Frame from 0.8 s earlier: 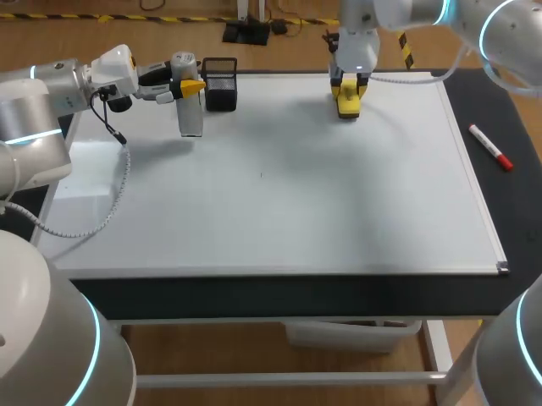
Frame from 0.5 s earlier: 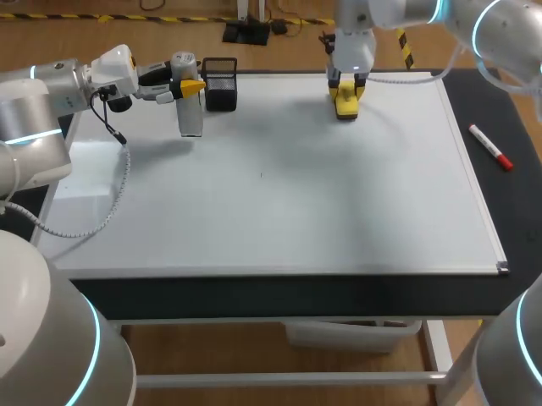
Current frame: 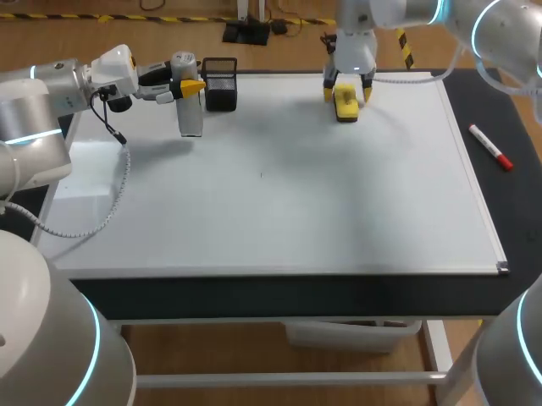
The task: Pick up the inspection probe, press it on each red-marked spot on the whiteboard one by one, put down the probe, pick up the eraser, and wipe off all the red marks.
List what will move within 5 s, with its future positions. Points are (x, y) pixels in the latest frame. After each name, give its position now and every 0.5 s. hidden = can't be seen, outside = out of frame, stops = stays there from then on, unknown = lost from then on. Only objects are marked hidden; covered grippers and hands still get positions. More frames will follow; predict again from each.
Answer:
gray inspection probe: (188, 95) (188, 95) (188, 95) (188, 95) (188, 95) (189, 95) (189, 95) (197, 74) (205, 54) (213, 33) (215, 32)
robot's left gripper: (195, 72) (195, 72) (195, 72) (195, 72) (195, 72) (195, 72) (197, 72) (196, 40) (207, 13) (221, 8) (223, 7)
robot's right gripper: (348, 98) (354, 94) (370, 81) (379, 59) (394, 42) (397, 33) stops

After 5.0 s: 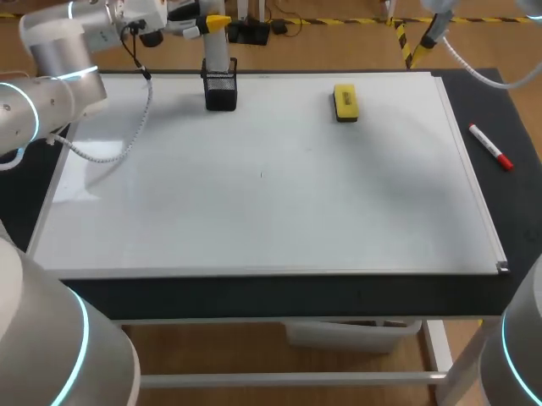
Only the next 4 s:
gray inspection probe: (215, 32) (217, 36) (218, 40) (218, 47) (219, 54) (219, 60) (220, 63) stops
robot's left gripper: (223, 7) (225, 11) (225, 15) (226, 24) (226, 33) (227, 38) (228, 41) (228, 41) (225, 44)

